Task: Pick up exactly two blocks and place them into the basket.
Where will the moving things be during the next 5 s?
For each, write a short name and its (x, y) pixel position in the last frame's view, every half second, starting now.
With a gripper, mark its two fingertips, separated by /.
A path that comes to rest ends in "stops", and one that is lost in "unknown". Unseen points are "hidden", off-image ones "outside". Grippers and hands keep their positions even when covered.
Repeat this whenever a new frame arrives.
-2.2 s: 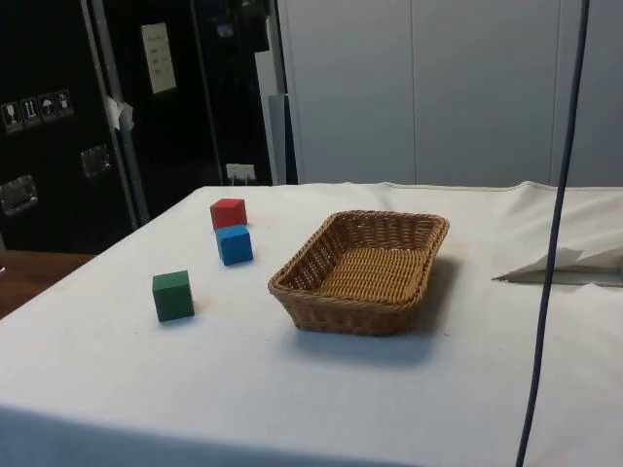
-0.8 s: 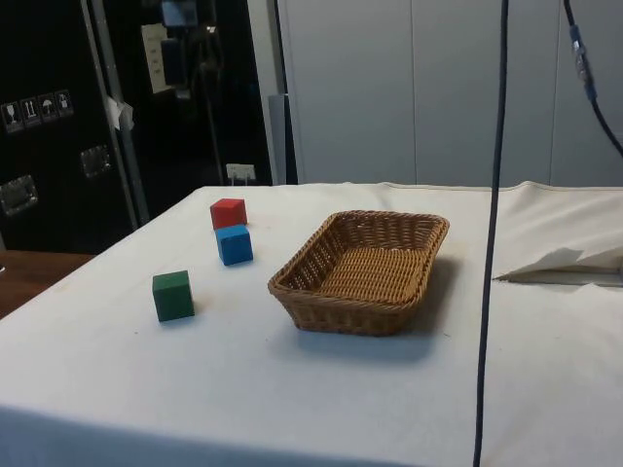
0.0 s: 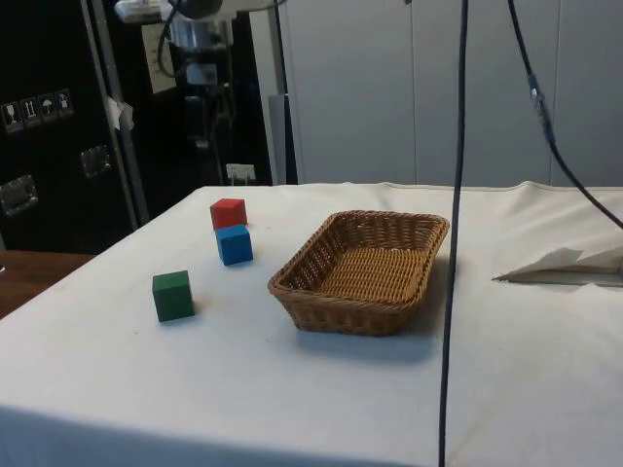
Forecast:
red cube: (229, 215) (229, 215) (229, 215) (229, 215) (229, 215) (231, 213) (231, 199) (240, 182) (251, 167) (258, 154) (261, 141)
robot gripper: (202, 156)/(226, 144) (213, 181)/(233, 166) (213, 198)/(229, 183) (217, 204)/(233, 188) (219, 217)/(237, 199) (224, 218)/(238, 202) (225, 205)/(237, 190) (234, 187)/(247, 174) (245, 171)/(258, 158) (252, 159)/(265, 147) (256, 146)/(268, 134)

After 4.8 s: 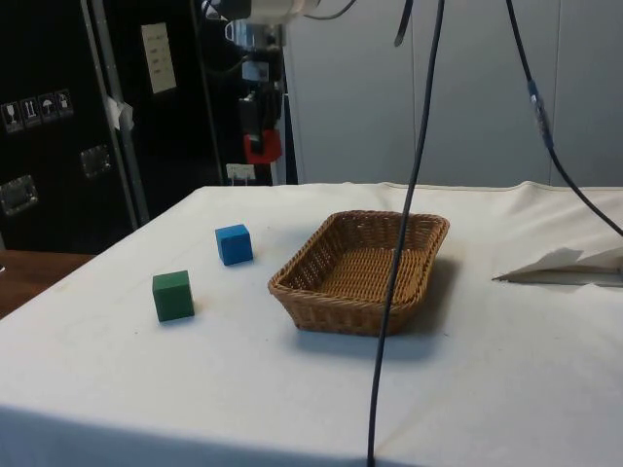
red cube: (262, 147) (260, 132) (258, 117) (265, 114) (276, 116) (289, 123) (310, 138) (333, 166) (358, 201) (372, 229) (375, 239)
robot gripper: (257, 152)/(269, 140) (254, 137)/(266, 126) (251, 123)/(264, 111) (258, 120)/(270, 108) (271, 122)/(282, 110) (285, 128)/(296, 117) (306, 145)/(316, 132) (329, 174)/(339, 159) (353, 210)/(363, 193) (367, 239)/(377, 221) (370, 250)/(380, 233)

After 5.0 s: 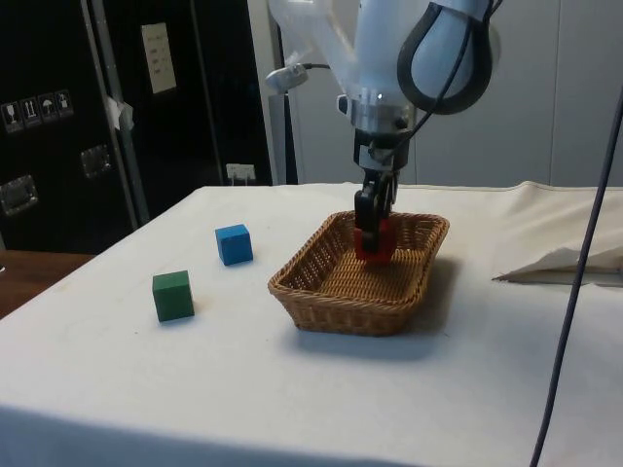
robot gripper: (370, 250)/(380, 233) (367, 249)/(384, 227) (357, 241)/(375, 219) (339, 218)/(357, 198) (313, 207)/(332, 188) (277, 216)/(297, 194) (238, 228)/(260, 203) (206, 247)/(228, 218) (180, 265)/(201, 233) (164, 282)/(182, 247) (151, 291)/(167, 255)

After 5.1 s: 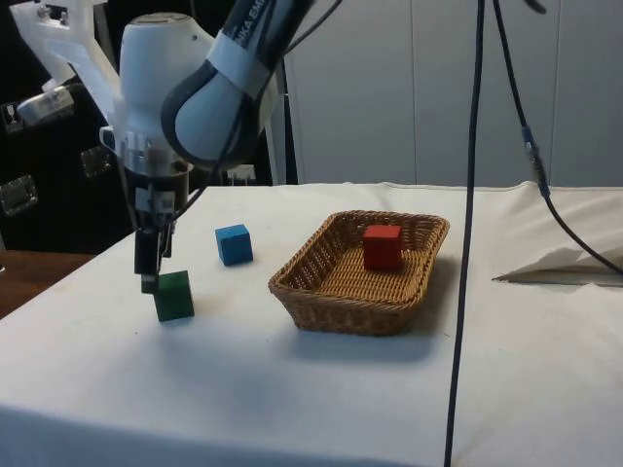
green cube: (173, 296) (173, 296) (173, 296) (173, 296) (173, 296) (173, 293) (172, 266) (169, 233) (167, 201) (172, 185) (188, 187)
robot gripper: (149, 292)/(165, 257) (148, 306)/(163, 270) (153, 309)/(166, 273) (158, 311)/(170, 274) (164, 312)/(173, 274) (165, 307)/(173, 281) (162, 277)/(173, 256) (159, 240)/(172, 223) (154, 207)/(172, 192) (157, 189)/(179, 176) (172, 192)/(194, 178)

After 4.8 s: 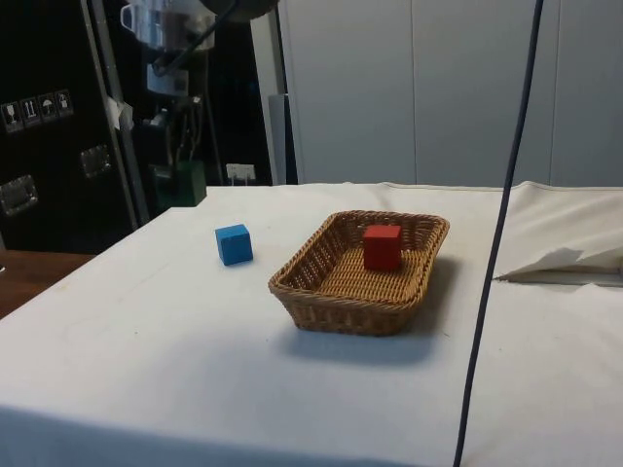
green cube: (180, 184) (199, 193) (218, 201) (251, 201) (280, 206) (309, 210) (348, 246) (364, 271) (366, 276) stops
robot gripper: (165, 189)/(187, 175) (184, 198)/(206, 183) (203, 207)/(225, 192) (237, 207)/(257, 191) (268, 213)/(286, 196) (298, 218)/(315, 200) (338, 255)/(354, 236) (353, 281)/(369, 260) (350, 284)/(375, 257) (343, 272)/(368, 246) (313, 243)/(339, 219)

